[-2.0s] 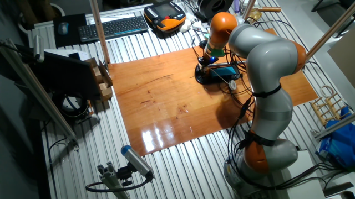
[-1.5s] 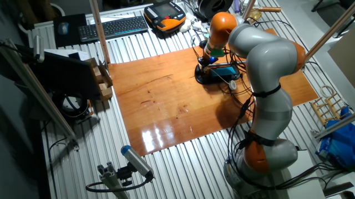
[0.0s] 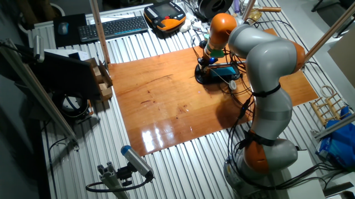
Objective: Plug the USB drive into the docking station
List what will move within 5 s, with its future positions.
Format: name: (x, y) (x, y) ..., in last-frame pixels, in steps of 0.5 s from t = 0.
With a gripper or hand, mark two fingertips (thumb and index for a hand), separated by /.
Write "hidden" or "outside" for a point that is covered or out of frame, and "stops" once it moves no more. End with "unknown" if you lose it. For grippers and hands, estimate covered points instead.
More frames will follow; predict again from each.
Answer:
human hand: outside outside outside outside outside outside (119, 7)/(125, 7) (116, 11)/(123, 13) (118, 15)/(123, 17) (125, 22)/(130, 23) (125, 22)/(130, 23)
gripper: (202, 68)/(203, 68) (202, 67)/(204, 67) (201, 67)/(205, 67) (200, 66)/(207, 65) (201, 64)/(209, 63) (205, 59)/(209, 58) (209, 54)/(209, 54) stops

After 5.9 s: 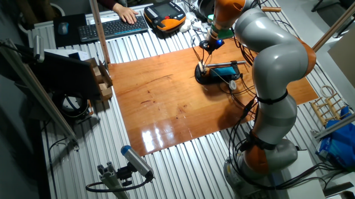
human hand: (125, 22)/(130, 23) (125, 22)/(130, 23) (125, 22)/(130, 23) (117, 22)/(123, 24) (109, 24)/(115, 26) (117, 24)/(124, 27) (131, 21)/(138, 23) (127, 20)/(134, 21) (124, 18)/(131, 20) (120, 17)/(127, 18) (120, 17)/(127, 18)

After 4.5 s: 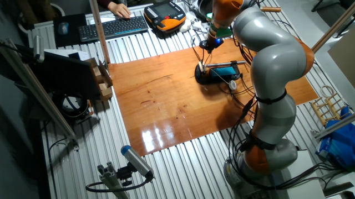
gripper: (208, 53)/(208, 53) (207, 55)/(207, 55) (206, 57)/(206, 57) (205, 59)/(205, 59) stops

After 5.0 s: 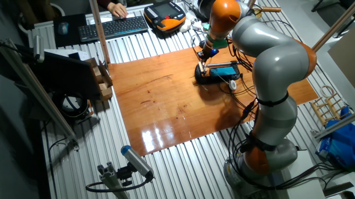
human hand: (118, 17)/(123, 18) (118, 17)/(123, 18) (118, 17)/(123, 18) (118, 17)/(123, 18) (119, 17)/(123, 18) (119, 17)/(124, 18) (119, 17)/(124, 18) (119, 16)/(124, 17) (119, 16)/(124, 18) (123, 18)/(129, 20) (127, 20)/(135, 22)

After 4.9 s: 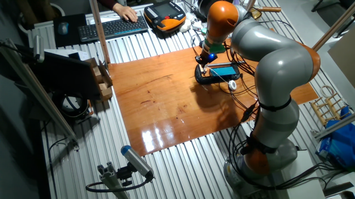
human hand: (127, 20)/(135, 22) (127, 20)/(135, 22) (127, 20)/(135, 22) (127, 20)/(134, 22) (126, 20)/(133, 22) (118, 21)/(125, 22) (110, 21)/(118, 23) (106, 22)/(114, 25) (119, 22)/(127, 24) (126, 20)/(133, 21) (125, 17)/(133, 19)

